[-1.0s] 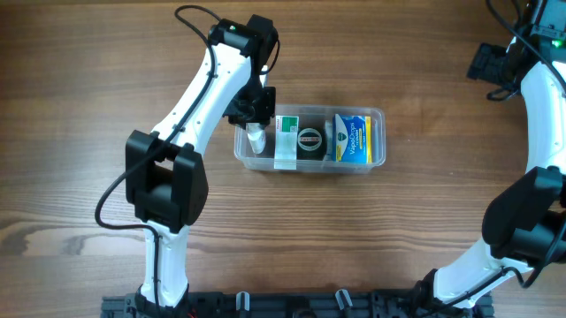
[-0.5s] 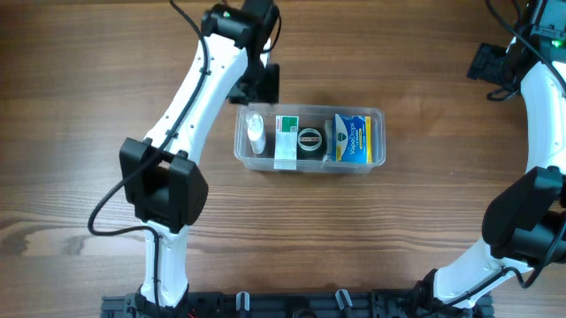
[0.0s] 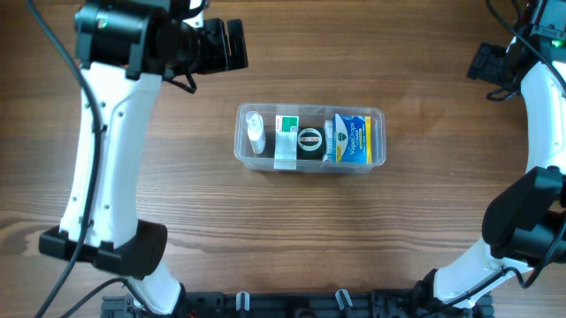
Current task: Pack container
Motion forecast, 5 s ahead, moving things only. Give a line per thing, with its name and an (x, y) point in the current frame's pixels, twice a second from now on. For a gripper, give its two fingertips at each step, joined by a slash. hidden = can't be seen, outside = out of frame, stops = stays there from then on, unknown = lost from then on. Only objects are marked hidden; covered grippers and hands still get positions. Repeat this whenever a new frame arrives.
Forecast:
robot's left gripper: (192, 61)/(245, 53) (181, 70)/(235, 63) (149, 106)/(203, 99) (134, 147)/(172, 128) (131, 165)/(167, 151) (137, 175)/(172, 160) stops
robot's right gripper: (479, 69)/(526, 83) (479, 69)/(526, 83) (479, 68)/(526, 83) (479, 68)/(526, 83) (479, 68)/(526, 83) (479, 68)/(526, 83) (479, 68)/(526, 83) (479, 68)/(526, 83) (512, 3)/outside (444, 129)/(504, 131) (427, 152)/(481, 153)

